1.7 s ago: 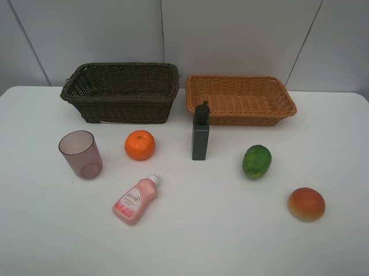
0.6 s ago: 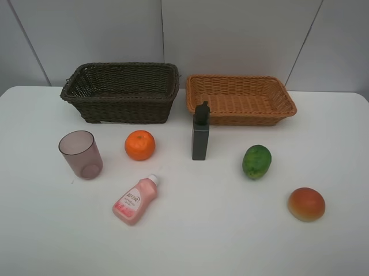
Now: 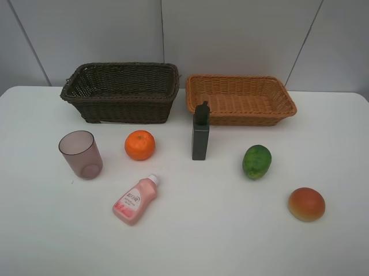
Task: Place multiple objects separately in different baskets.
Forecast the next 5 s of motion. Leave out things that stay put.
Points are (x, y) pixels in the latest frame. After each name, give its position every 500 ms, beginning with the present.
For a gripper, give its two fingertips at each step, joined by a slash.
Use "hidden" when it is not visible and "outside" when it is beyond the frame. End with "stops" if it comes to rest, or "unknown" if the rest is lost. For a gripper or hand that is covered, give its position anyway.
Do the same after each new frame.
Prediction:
green mango: (257, 162) (257, 162) (257, 162) (257, 162) (257, 162) (257, 162) (257, 162) (257, 162) (257, 162) (258, 160) (261, 146)
right gripper: outside outside outside outside (301, 124)/(352, 127) (248, 130)/(294, 136) (238, 147)/(282, 154) (235, 162)/(276, 168) (239, 169)/(271, 172) (241, 169)/(270, 171) (242, 156)/(273, 154)

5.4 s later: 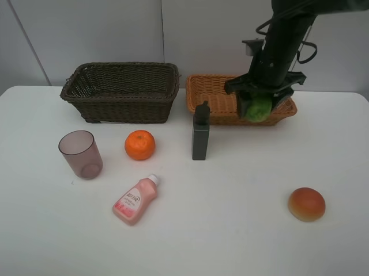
green mango: (258, 106) (251, 80) (244, 87) (240, 94) (237, 95) stops
right gripper: (241, 117)/(272, 111) (236, 90)/(262, 86) (230, 95)/(254, 92) (227, 100)/(253, 98) (226, 101)/(257, 98) (240, 106)/(277, 100) (263, 146)/(309, 146) (276, 184)/(326, 187) (280, 197)/(329, 200) (283, 201)/(327, 203) (285, 204)/(326, 206)

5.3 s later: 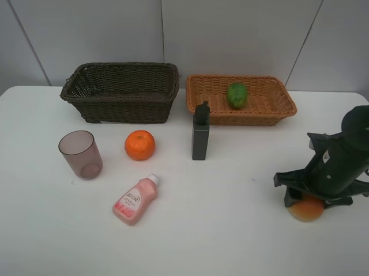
red-orange peach: (306, 204) (306, 203) (304, 188) (294, 124) (280, 89) (266, 89) (264, 97) (267, 103) (269, 107) stops
right gripper: (287, 206)/(325, 208) (287, 206)/(324, 207) (286, 190)/(322, 191) (277, 126)/(312, 126) (265, 93)/(295, 91) (253, 92)/(280, 90) (245, 94)/(275, 92) (239, 91)/(274, 89) (226, 92)/(265, 90) (204, 98)/(245, 96) (181, 104)/(224, 102)

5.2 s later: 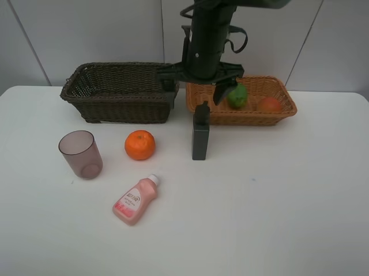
black pump bottle: (201, 132) (201, 132) (201, 132) (202, 133) (202, 133) (200, 121) (194, 101) (171, 66) (149, 56) (151, 76) (152, 83)
right gripper: (172, 107)/(216, 105) (182, 122)/(223, 117) (183, 132)/(223, 128) (193, 132)/(213, 129) (194, 132)/(213, 129) (192, 119)/(212, 117) (186, 98)/(206, 95) (161, 62)/(183, 59) (139, 56)/(157, 56) (141, 78)/(156, 78) (147, 82)/(167, 81)

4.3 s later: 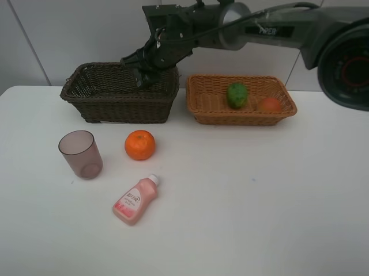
black pump bottle: (150, 72) (152, 82) (153, 86) (153, 91) stops
right gripper: (140, 75)/(156, 75) (142, 84)/(158, 83) (156, 80)/(181, 77) (170, 78)/(204, 74) (199, 114)/(242, 106) (241, 132)/(285, 126) (320, 126)/(357, 125) outside outside outside outside

